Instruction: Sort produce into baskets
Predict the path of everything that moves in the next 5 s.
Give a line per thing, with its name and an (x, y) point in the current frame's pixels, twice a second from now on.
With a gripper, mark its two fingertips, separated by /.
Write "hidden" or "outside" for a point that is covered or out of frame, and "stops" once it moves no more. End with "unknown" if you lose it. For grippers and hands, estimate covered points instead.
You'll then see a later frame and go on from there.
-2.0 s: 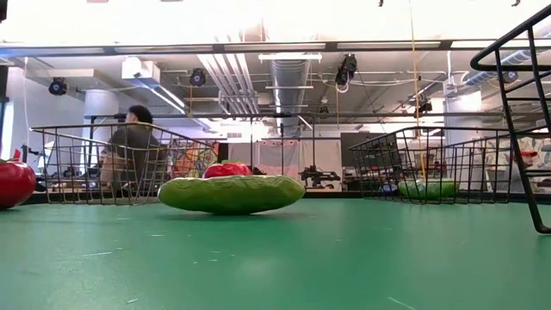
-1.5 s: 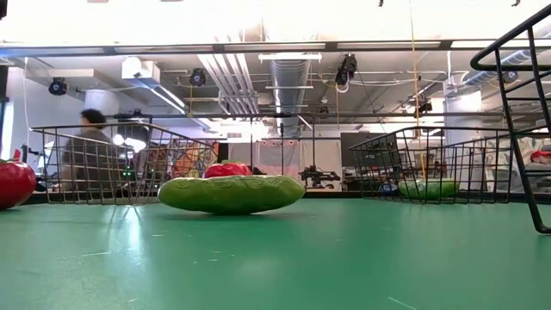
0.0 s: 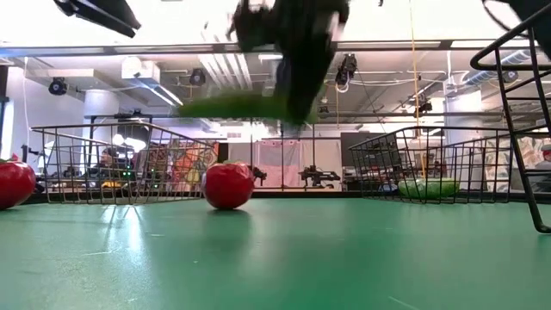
green cucumber: (246, 108) (326, 127) (405, 146) (442, 164) (450, 180) (454, 189) stops
green cucumber: (428, 189) (428, 189) (428, 189) (420, 189) (407, 189) (397, 189) stops
robot's left gripper: (134, 35)/(140, 29) (143, 46)/(148, 50) (135, 64)/(138, 61) (137, 66)/(140, 60) (138, 65)/(141, 60) (160, 56)/(161, 56) (207, 58)/(208, 51) (236, 104)/(238, 90) (227, 155)/(233, 143) (234, 154)/(225, 143) (240, 180)/(229, 175)
robot's right gripper: (297, 121)/(296, 126) (367, 39)/(374, 39) (434, 142)/(445, 141) (449, 178)/(462, 175) (428, 164)/(451, 159) (320, 35)/(337, 46) outside outside outside outside outside

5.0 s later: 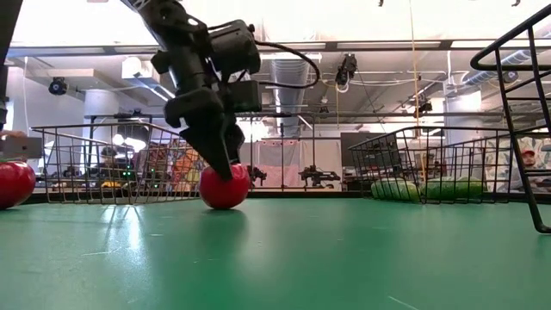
red tomato: (224, 185) (223, 183) (189, 77) (133, 128) (141, 155) (138, 166) (130, 177) (127, 183) (139, 183) (147, 183) (147, 183)
robot's left gripper: (240, 180)/(229, 175) (236, 184)/(231, 184) (196, 79)/(203, 76) (140, 128)/(148, 131) (149, 157)/(148, 159) (145, 180)/(148, 181) (143, 163)/(151, 160) (146, 91)/(156, 67) (39, 90)/(30, 49) (14, 138)/(14, 133) (33, 138)/(2, 152)

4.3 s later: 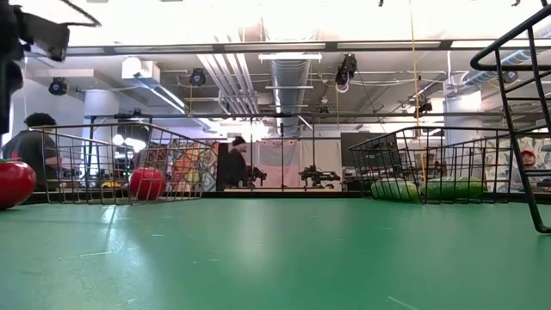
red tomato: (9, 184) (7, 183) (4, 183) (2, 182) hidden hidden hidden hidden (130, 139) (120, 164) (113, 183)
robot's left gripper: outside (32, 150)/(16, 157) (13, 157)/outside (6, 182)/outside outside outside outside (115, 62)/(105, 57) (132, 135)/(144, 131) (113, 176)/(122, 175) (107, 187)/(116, 188)

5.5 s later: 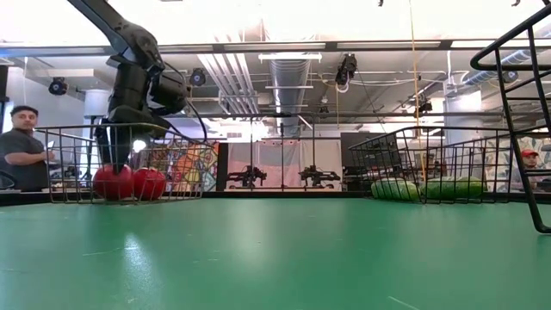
red tomato: hidden hidden hidden hidden hidden hidden hidden hidden (15, 59) (77, 81) (142, 117)
robot's left gripper: (109, 173)/(117, 170) (118, 160)/(128, 156) (120, 66)/(116, 28) outside outside outside outside outside outside (135, 77)/(139, 89) (147, 127)/(151, 137)

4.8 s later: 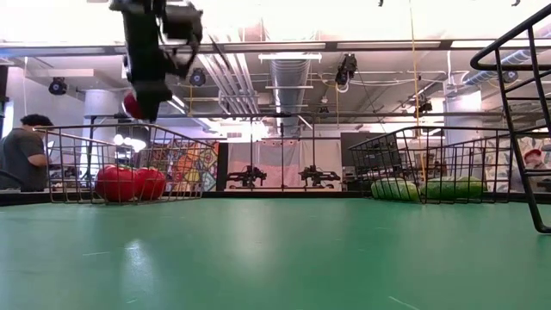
red tomato: (148, 183) (149, 183) (150, 183) (157, 183) stops
red tomato: (139, 104) (145, 135) (150, 166) (156, 179) (167, 183) (171, 184) stops
robot's left gripper: (148, 106)/(153, 118) (148, 155)/(151, 165) (148, 175)/(151, 186) (142, 175)/(146, 185) (150, 162)/(161, 165) (171, 133)/(185, 126) (195, 48)/(194, 30) outside outside outside (106, 20)/(105, 20)
robot's right gripper: outside outside outside outside outside outside outside outside (194, 1)/(194, 2) outside (310, 10)/(310, 10)

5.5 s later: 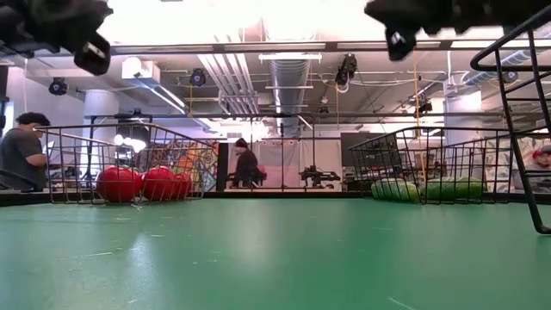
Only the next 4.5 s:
robot's left gripper: (108, 11)/(108, 11) (129, 73)/(129, 73) (134, 80)/(133, 79) (136, 100)/(136, 100) stops
robot's right gripper: (359, 2)/(359, 2) (421, 50)/(420, 50) (448, 67)/(447, 67) (443, 80)/(443, 80) (444, 82)/(444, 82) (444, 82)/(444, 82) (444, 82)/(444, 82) (444, 82)/(444, 82) (445, 80)/(445, 80) (444, 77)/(444, 78)

